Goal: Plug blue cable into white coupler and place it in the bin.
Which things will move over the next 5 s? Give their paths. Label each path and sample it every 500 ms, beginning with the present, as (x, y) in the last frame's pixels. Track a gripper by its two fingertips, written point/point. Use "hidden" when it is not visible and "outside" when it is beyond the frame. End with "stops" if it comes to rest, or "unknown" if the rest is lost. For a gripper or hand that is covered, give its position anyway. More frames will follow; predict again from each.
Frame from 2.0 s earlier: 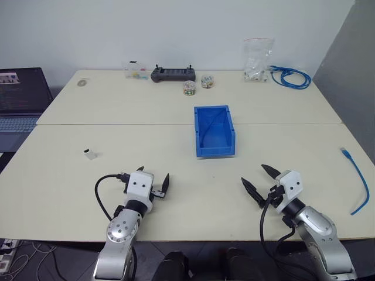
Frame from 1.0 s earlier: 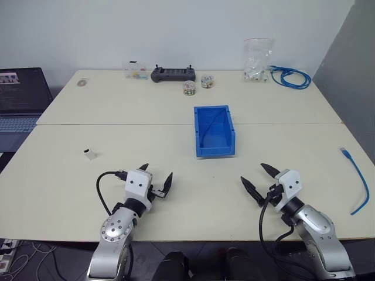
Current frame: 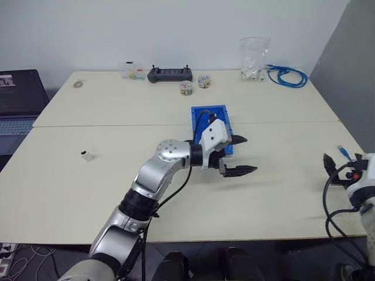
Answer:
short blue cable: (359, 176) (358, 175) (359, 174) (326, 175) (244, 182) (214, 187) (214, 187) (214, 187) (213, 187) (218, 189) (263, 142)
left gripper: (247, 140)/(258, 168) (261, 147)/(269, 176) (261, 148)/(269, 178) (232, 157)/(241, 184) (159, 172)/(172, 194) (148, 173)/(161, 194) (158, 177)/(167, 201) (173, 173)/(179, 197) (174, 186)/(175, 193) (181, 191)/(183, 196) (209, 161)/(211, 165)
right gripper: (325, 153)/(356, 153) (342, 165)/(365, 163) (348, 168)/(359, 168) (319, 170)/(321, 168) (229, 178)/(230, 175) (203, 187)/(202, 180) (219, 190)/(217, 165) (218, 201)/(220, 173) (220, 198)/(224, 170) (223, 204)/(226, 175) (225, 200)/(231, 173)

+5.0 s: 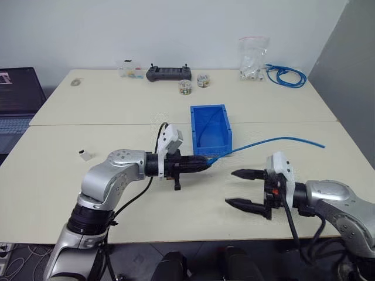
short blue cable: (263, 142) (277, 124) (274, 117) (275, 116) (272, 117) (271, 118) (273, 118) (269, 121) (269, 120) (266, 121) (266, 121)
left gripper: (209, 161)/(211, 165) (216, 156)/(216, 160) (215, 153)/(216, 157) (216, 154)/(217, 158) (214, 155)/(217, 161) (195, 155)/(205, 166) (146, 159)/(168, 167) (79, 170)/(114, 166) (73, 159)/(107, 154) (71, 153)/(103, 148) (84, 153)/(92, 150)
right gripper: (225, 200)/(231, 173) (216, 162)/(224, 145) (212, 155)/(218, 142) (213, 149)/(216, 143) (213, 150)/(215, 147) (214, 150)/(216, 147) (220, 145)/(222, 143) (219, 149)/(221, 146) (219, 148)/(220, 145) (216, 150)/(218, 147) (216, 150)/(217, 147)

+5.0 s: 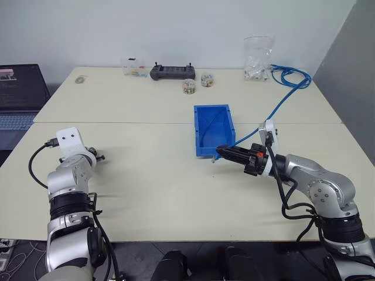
short blue cable: (266, 121) (268, 121) (275, 141) (242, 152) (224, 154) (219, 156) (215, 157) (213, 156) (212, 157) (210, 158) (203, 156)
left gripper: (84, 153)/(92, 150) (117, 152)/(125, 152) (186, 178)/(188, 186) (206, 183)/(207, 193) (205, 182)/(207, 193) (206, 182)/(207, 192) (206, 181)/(208, 192) (205, 182)/(207, 193) (204, 184)/(206, 194) (203, 186)/(205, 196) (202, 187)/(204, 197)
right gripper: (216, 150)/(217, 147) (217, 151)/(219, 148) (230, 168)/(231, 164) (210, 174)/(211, 170) (201, 175)/(203, 171) (197, 177)/(199, 173) (193, 179)/(194, 175) (190, 181)/(191, 176) (189, 183)/(190, 179) (187, 185)/(188, 181) (186, 186)/(187, 182)

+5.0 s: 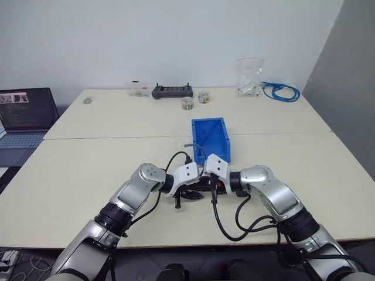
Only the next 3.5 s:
short blue cable: (203, 156) (203, 164) (203, 167) (194, 168) (182, 172) (186, 151) (208, 112) (237, 66)
left gripper: (202, 187)/(204, 197) (203, 187)/(205, 197) (203, 187)/(205, 197) (200, 185)/(203, 198) (195, 183)/(200, 200) (190, 172)/(196, 194) (184, 161)/(195, 183) (178, 143)/(195, 162)
right gripper: (186, 186)/(187, 182) (187, 187)/(188, 183) (187, 187)/(188, 183) (184, 190)/(185, 185) (182, 193)/(182, 189) (187, 175)/(188, 171) (195, 147)/(196, 144) (209, 111)/(211, 108)

